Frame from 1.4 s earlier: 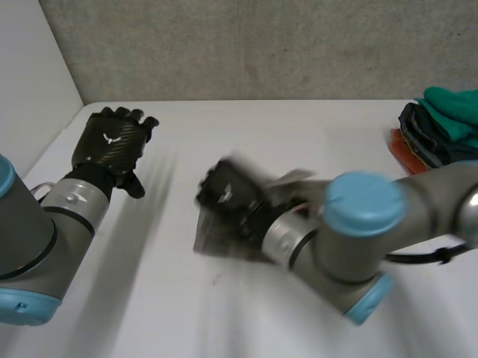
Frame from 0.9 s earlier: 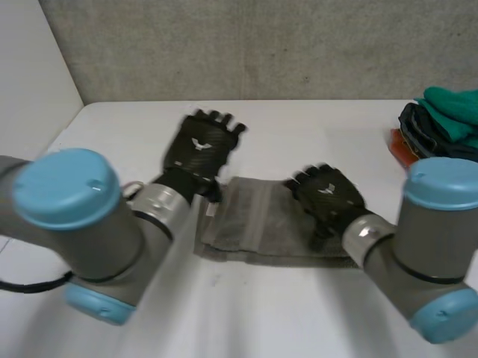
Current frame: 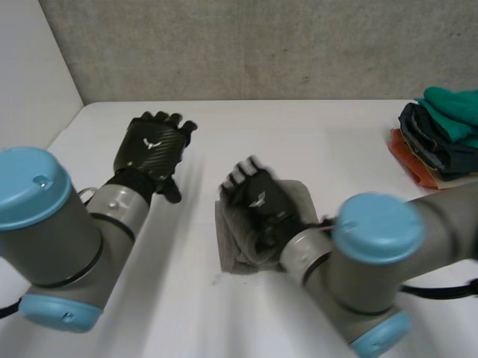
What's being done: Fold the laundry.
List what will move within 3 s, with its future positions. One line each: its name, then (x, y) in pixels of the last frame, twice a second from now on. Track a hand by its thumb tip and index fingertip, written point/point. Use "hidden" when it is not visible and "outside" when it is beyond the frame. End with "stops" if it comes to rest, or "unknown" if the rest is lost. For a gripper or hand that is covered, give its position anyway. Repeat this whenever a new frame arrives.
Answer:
gray towel: (266, 225) (267, 225) (267, 225) (266, 225) (263, 223) (297, 173) (435, 56)
left robot hand: (176, 199)/(194, 126) (200, 222)/(217, 153) (224, 245)/(240, 180) (239, 226)/(265, 159) (247, 208)/(278, 139) (245, 193)/(276, 120) (276, 158)/(312, 69)
right robot hand: (259, 249)/(223, 188) (281, 249)/(252, 189) (303, 248)/(281, 189) (296, 268)/(268, 207) (282, 266)/(253, 216) (310, 180)/(292, 143) outside

